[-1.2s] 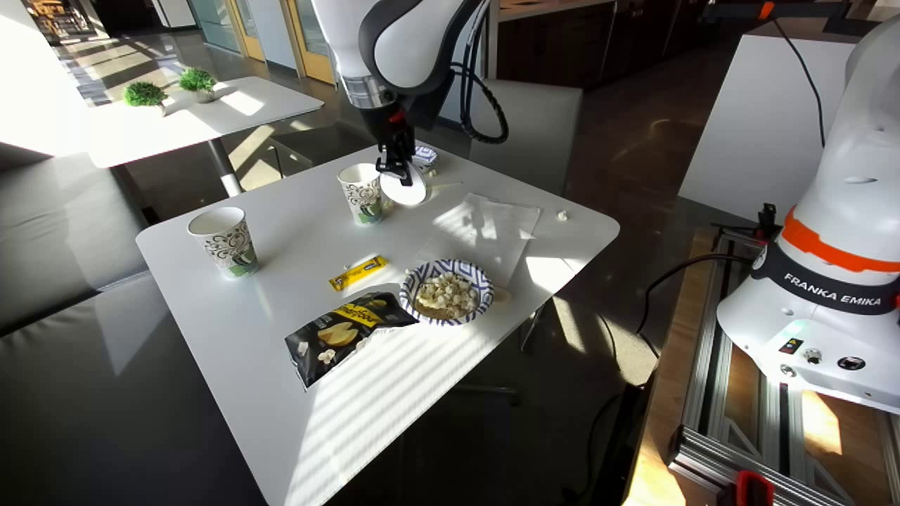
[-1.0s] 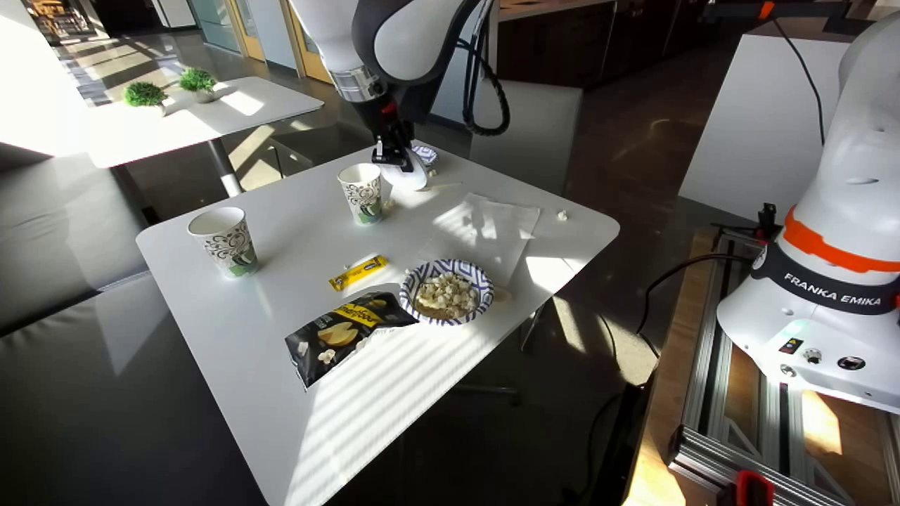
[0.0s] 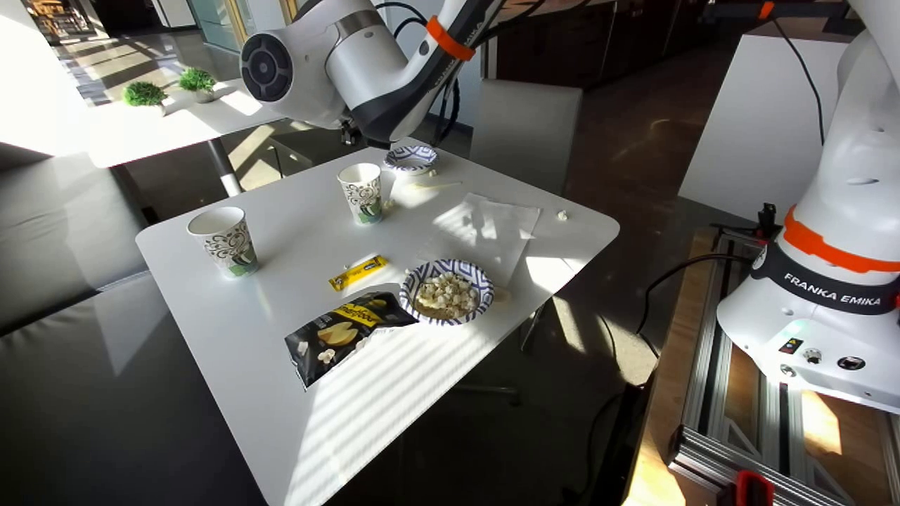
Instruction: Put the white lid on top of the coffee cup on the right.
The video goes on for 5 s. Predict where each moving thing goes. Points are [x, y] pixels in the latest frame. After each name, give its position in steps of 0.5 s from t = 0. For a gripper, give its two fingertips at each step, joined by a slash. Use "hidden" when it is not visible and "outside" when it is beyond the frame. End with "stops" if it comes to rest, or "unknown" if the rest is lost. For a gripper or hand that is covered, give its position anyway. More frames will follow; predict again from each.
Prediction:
gripper: [368, 115]/[368, 117] [347, 142]/[346, 145] [353, 147]/[353, 149] [357, 149]/[357, 151] [361, 143]/[360, 157] [362, 131]/[360, 168] [359, 129]/[357, 167] [357, 122]/[345, 167] [361, 131]/[338, 164] [384, 153]/[356, 174] [413, 115]/[377, 134]

